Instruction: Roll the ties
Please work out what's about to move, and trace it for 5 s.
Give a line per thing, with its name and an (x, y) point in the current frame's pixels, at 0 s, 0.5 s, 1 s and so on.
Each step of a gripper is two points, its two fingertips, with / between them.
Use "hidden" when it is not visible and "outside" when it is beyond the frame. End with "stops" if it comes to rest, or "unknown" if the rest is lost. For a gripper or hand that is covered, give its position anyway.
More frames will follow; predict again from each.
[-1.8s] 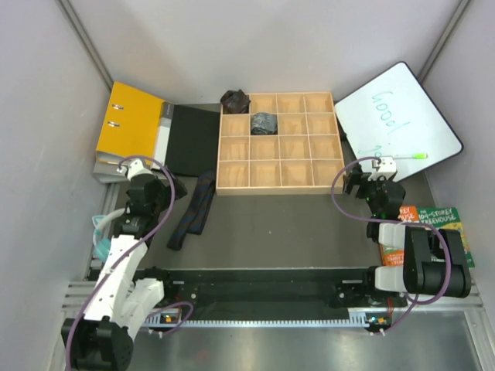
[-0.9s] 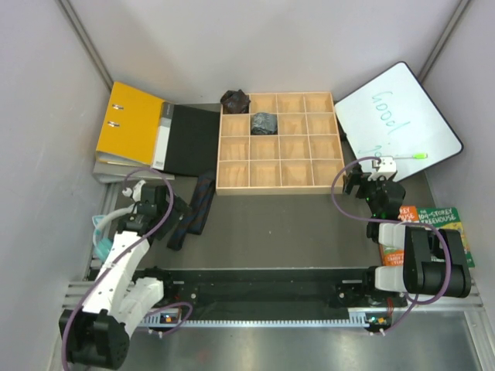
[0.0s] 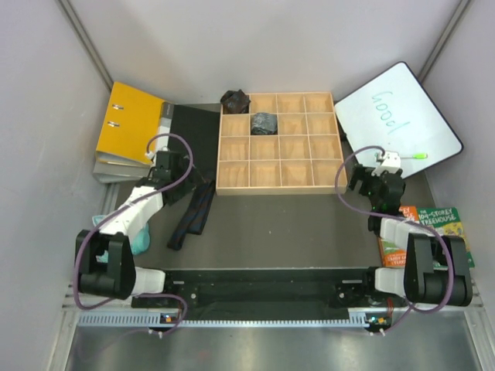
dark striped necktie: (196, 209) (196, 209) (196, 209) (196, 210) (198, 217) (206, 229) (219, 243) (231, 245) stops
robot's left gripper: (182, 196)/(202, 182) (187, 207)/(209, 198) (189, 202)/(214, 199) (192, 200)/(210, 198) (204, 198)/(208, 198) (215, 219)/(219, 219) (233, 235)/(236, 235) (241, 229)/(244, 230) (214, 234)/(217, 234) (210, 238)/(214, 238) (209, 237)/(213, 237)
robot's right gripper: (351, 173)/(376, 176) (352, 164)/(378, 167) (349, 172)/(375, 175) (348, 174)/(373, 176) (349, 176)/(374, 178) (346, 180)/(370, 183) (338, 188)/(359, 192) (324, 193)/(341, 198) (268, 207)/(284, 211) (243, 208)/(259, 214) (228, 209)/(244, 214)

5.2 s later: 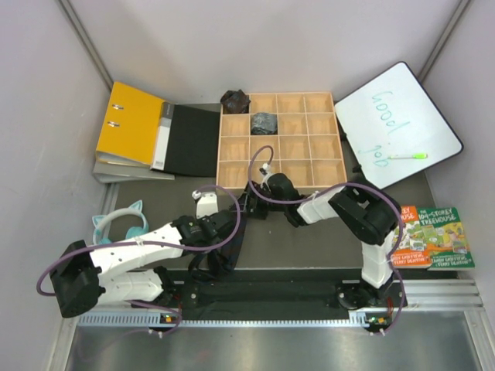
dark striped necktie: (229, 244) (230, 245) (260, 240) (287, 237) (293, 231) (292, 230) (293, 230) (294, 230) (294, 230) (290, 228) (288, 226)
robot's left gripper: (209, 237)/(213, 237) (210, 237)/(214, 237) (258, 219)/(262, 220) (276, 224)/(299, 239) (248, 221)/(277, 228) (213, 250)/(237, 249) (224, 254)/(245, 256) (235, 250)/(243, 252) (237, 249)/(237, 249) stops
robot's right gripper: (230, 210)/(240, 214) (240, 217)/(240, 217) (285, 220)/(285, 220) (316, 206)/(316, 206) (323, 208)/(336, 222) (326, 209)/(341, 225) (325, 211)/(340, 227) (324, 213)/(339, 229) (312, 213)/(326, 227) (300, 217)/(308, 224) (295, 214)/(299, 218)

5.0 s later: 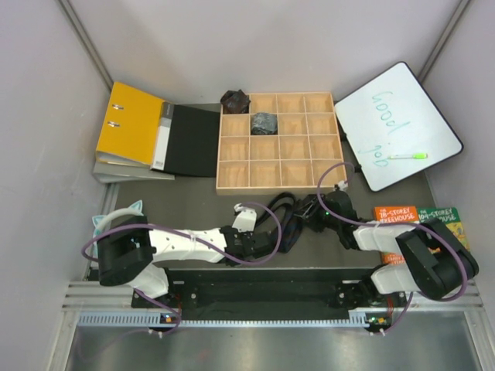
dark striped necktie: (288, 226) (287, 226) (286, 226) (285, 226) (283, 225) (300, 222) (319, 218) (325, 217) (321, 224) (315, 230) (312, 231)
robot's left gripper: (234, 249)/(235, 250) (233, 249)/(234, 249) (223, 240)/(224, 240) (221, 239)/(222, 239) (212, 240)/(213, 240) (212, 240)/(213, 240) (219, 224)/(220, 225) (227, 208)/(228, 208) (216, 215)/(222, 218) (179, 213)/(209, 218) (217, 224)/(245, 235)
robot's right gripper: (295, 214)/(299, 218) (296, 216)/(296, 216) (299, 218)/(302, 220) (293, 212)/(298, 218) (293, 213)/(297, 217) (293, 215)/(293, 215) (340, 194)/(340, 194) (381, 196)/(381, 196) (380, 204)/(380, 204) (382, 193)/(385, 215) (360, 194)/(369, 214)

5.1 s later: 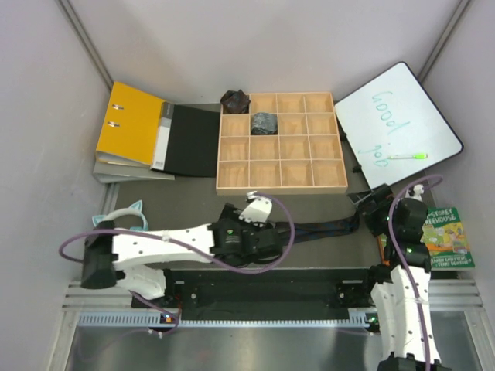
dark striped necktie: (312, 231) (312, 231) (312, 231) (312, 231) (306, 232) (289, 238) (289, 238) (290, 238) (294, 237) stops
robot's left gripper: (226, 224)/(253, 235) (242, 221)/(262, 233) (242, 226)/(255, 238) (246, 223)/(249, 226) (229, 218)/(229, 218) (181, 233)/(208, 227) (210, 226)/(230, 226) (241, 222)/(258, 223) (229, 225)/(246, 226) (227, 227)/(244, 228) (226, 228)/(243, 228)
robot's right gripper: (350, 195)/(361, 213) (344, 200)/(356, 218) (342, 203)/(354, 221) (342, 203)/(353, 221) (336, 202)/(348, 219) (332, 208)/(344, 224) (328, 209)/(340, 222) (334, 206)/(351, 217) (354, 213)/(371, 233) (352, 216)/(367, 236) (353, 208)/(364, 225)

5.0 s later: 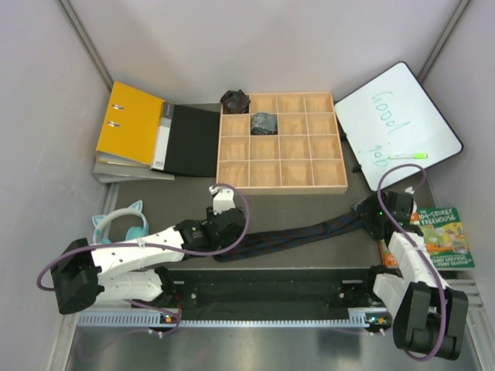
dark striped necktie: (294, 237) (295, 233) (295, 231) (305, 232) (314, 233) (318, 233) (315, 235) (315, 235) (315, 235) (318, 240) (318, 240)
robot's left gripper: (226, 228)/(243, 228) (225, 228)/(242, 229) (225, 228)/(241, 229) (226, 231)/(242, 231) (261, 229)/(275, 231) (236, 230)/(248, 229) (205, 225)/(225, 220) (242, 209)/(251, 210) (259, 222)/(260, 223) (257, 241)/(259, 241) (238, 224)/(256, 228)
robot's right gripper: (353, 208)/(365, 226) (350, 206)/(355, 213) (349, 208)/(349, 208) (358, 210)/(358, 210) (378, 209)/(378, 209) (391, 211)/(391, 211) (395, 213)/(395, 213) (394, 219)/(394, 219) (393, 219)/(393, 219) (393, 219)/(393, 219) (396, 217)/(399, 224)

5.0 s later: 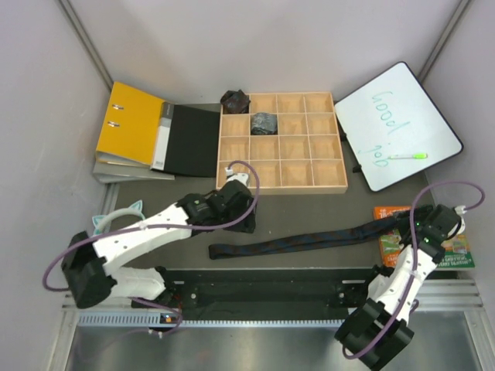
robot's left gripper: (236, 224)/(254, 226) (213, 240)/(227, 240) (222, 246)/(228, 246) (199, 251)/(211, 248) (194, 250)/(207, 244) (198, 257)/(206, 253) (203, 254)/(204, 254) (204, 250)/(204, 250) stops
robot's right gripper: (397, 214)/(401, 227) (396, 200)/(405, 224) (369, 205)/(378, 222) (365, 204)/(374, 219) (362, 204)/(372, 219) (361, 203)/(371, 218) (358, 204)/(368, 218) (294, 218)/(304, 222) (234, 242)/(234, 242) (219, 247)/(219, 247) (219, 250)/(219, 250)

